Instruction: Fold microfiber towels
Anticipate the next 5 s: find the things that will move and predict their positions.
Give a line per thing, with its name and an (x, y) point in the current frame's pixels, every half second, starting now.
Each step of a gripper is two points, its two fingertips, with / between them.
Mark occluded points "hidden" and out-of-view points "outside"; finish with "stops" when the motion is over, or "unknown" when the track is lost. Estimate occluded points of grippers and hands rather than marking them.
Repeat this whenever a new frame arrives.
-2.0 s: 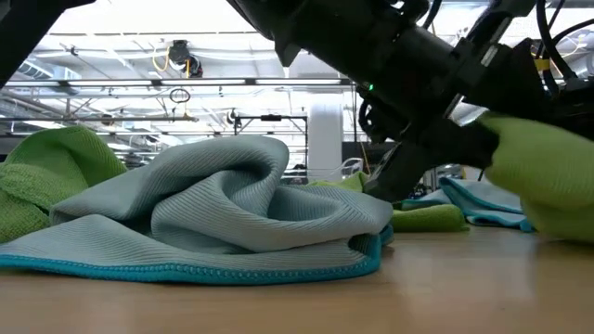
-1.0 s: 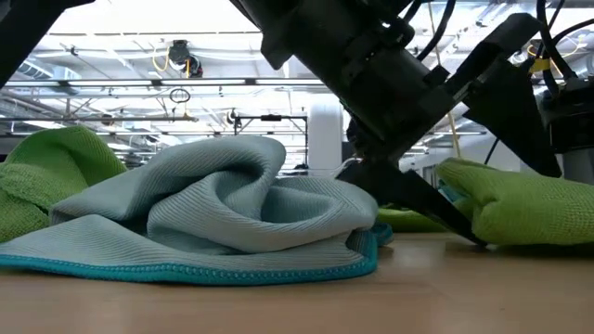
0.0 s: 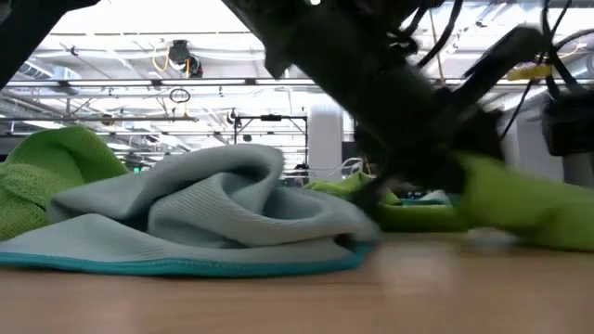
folded green towel: (534, 204) (450, 148) (367, 92) (326, 127) (308, 156) (304, 182) (297, 186) (293, 192) (292, 198) stops
gray towel with teal trim: (198, 216) (192, 215) (186, 214) stops
robot's left gripper: (509, 214)/(513, 210) (435, 99)/(437, 96) (353, 82)/(354, 80) (306, 117)/(308, 116) (314, 149)/(315, 148) (310, 180)/(312, 179) (287, 192)/(298, 188) (276, 161)/(296, 155) (285, 134)/(298, 128) (295, 177)/(298, 176) (287, 193)/(290, 193)
robot's right gripper: outside outside outside (486, 97)/(486, 97) (451, 102)/(451, 102) stops

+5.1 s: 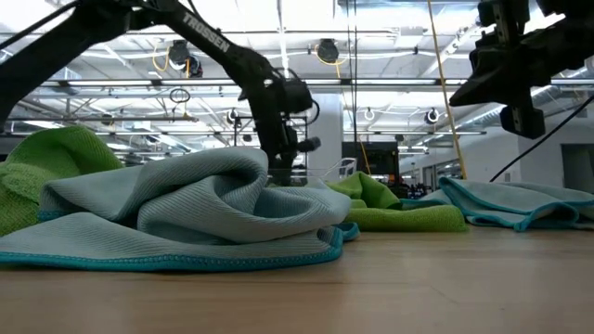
gray towel with teal trim: (186, 214) (186, 214) (186, 214) (186, 214) (186, 214) (186, 214) (196, 210) (217, 191) (215, 178) (193, 174) (161, 181)
robot's left gripper: (287, 185)/(289, 185) (287, 122)/(289, 121) (288, 67)/(292, 64) (184, 66)/(213, 55) (173, 123)/(204, 106) (217, 157)/(261, 140) (232, 188)/(243, 184) (259, 85)/(259, 85) (209, 50)/(209, 49) (137, 35)/(138, 34) (52, 55)/(53, 54)
robot's right gripper: (450, 102)/(450, 102) (465, 88)/(465, 88) (497, 73)/(497, 73) (509, 82)/(509, 82) (522, 88)/(522, 88) (531, 91)/(531, 91) (488, 87)/(488, 87) (406, 40)/(406, 42) (329, 65)/(329, 95) (338, 159)/(338, 185) (333, 177)/(327, 201)

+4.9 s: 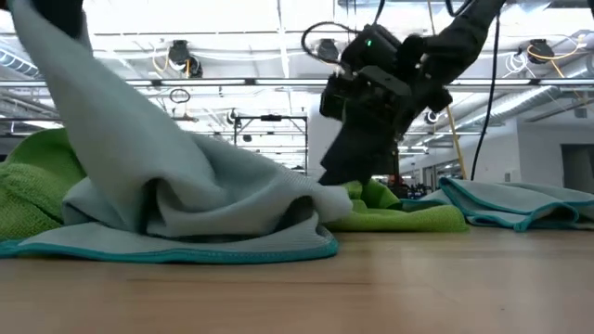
gray towel with teal trim: (162, 178) (162, 192) (189, 195) (239, 176) (292, 148) (317, 141) (320, 142) (307, 144) (293, 147) (270, 149) (269, 151)
robot's left gripper: (61, 42)/(62, 40) (42, 101)/(44, 99) (47, 141)/(47, 141) (155, 99)/(176, 81) outside outside outside outside outside outside outside
robot's right gripper: (325, 171)/(322, 191) (342, 176)/(331, 200) (335, 146)/(335, 146) (373, 34)/(373, 35) outside outside outside outside (358, 19)/(359, 49) (401, 90)/(387, 130) (397, 197)/(366, 191)

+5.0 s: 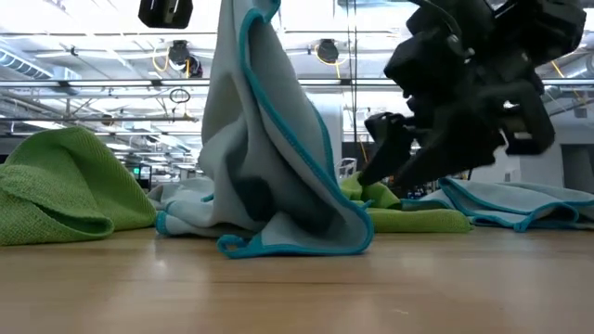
gray towel with teal trim: (269, 151) (268, 152) (265, 155) (266, 157) (282, 151) (307, 138) (335, 130) (378, 157) (402, 146) (468, 73) (398, 37)
crumpled green towel: (373, 207) (373, 207) (373, 202) (381, 199) (396, 212) stops
robot's left gripper: outside outside outside (214, 10)/(215, 6) (215, 13)/(216, 9) outside outside outside outside outside outside
robot's right gripper: (396, 193)/(366, 188) (377, 224)/(357, 212) (356, 224)/(354, 223) (373, 113)/(373, 114) (393, 111)/(393, 111) (437, 42)/(437, 42) (475, 51)/(475, 51) (477, 37)/(477, 37) outside outside outside

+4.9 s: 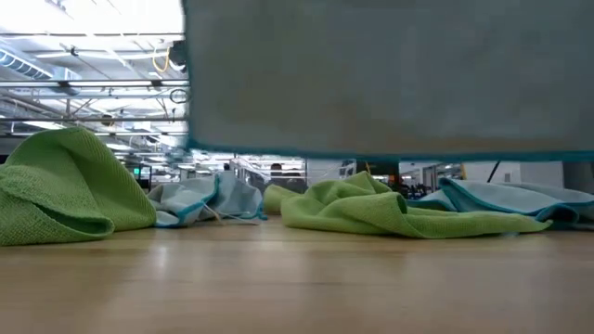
gray towel with teal trim: (404, 32) (357, 66) (345, 100) (356, 136) (367, 171) (374, 187) (377, 191) (380, 195) (377, 207) (375, 224) (372, 232)
crumpled green towel: (392, 211) (392, 211) hidden hidden hidden hidden hidden hidden hidden hidden (371, 204)
robot's left gripper: outside outside outside (239, 74)/(239, 74) (213, 30)/(213, 30) (188, 36)/(188, 36) (182, 48)/(182, 48) (154, 101)/(154, 100) (147, 111)/(147, 110) (141, 165)/(141, 165) (157, 175)/(156, 174)
robot's right gripper: outside outside outside (490, 106)/(490, 106) (536, 84)/(536, 84) outside outside outside outside outside outside

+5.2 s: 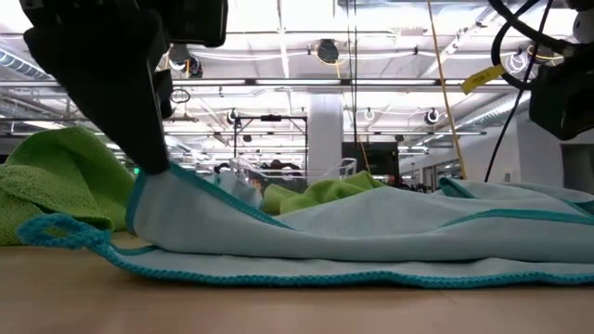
gray towel with teal trim: (371, 235) (361, 237) (357, 238) (357, 238) (357, 238) (352, 231) (345, 223) (339, 215) (340, 211) (342, 207) (343, 204)
robot's left gripper: (159, 175)/(157, 170) (55, 87)/(29, 42) (216, 108)/(225, 85) (256, 154)/(274, 122) (249, 188)/(239, 176) (217, 223)/(214, 214) (224, 189)/(224, 188) (267, 120)/(267, 119) (279, 98)/(280, 97) (248, 110)/(258, 90) (161, 211)/(188, 177)
robot's right gripper: outside outside outside outside outside (523, 44)/(520, 79) (380, 63)/(377, 96) (286, 95)/(276, 143) (290, 98)/(281, 120) (293, 106)/(293, 107) (310, 99)/(309, 100)

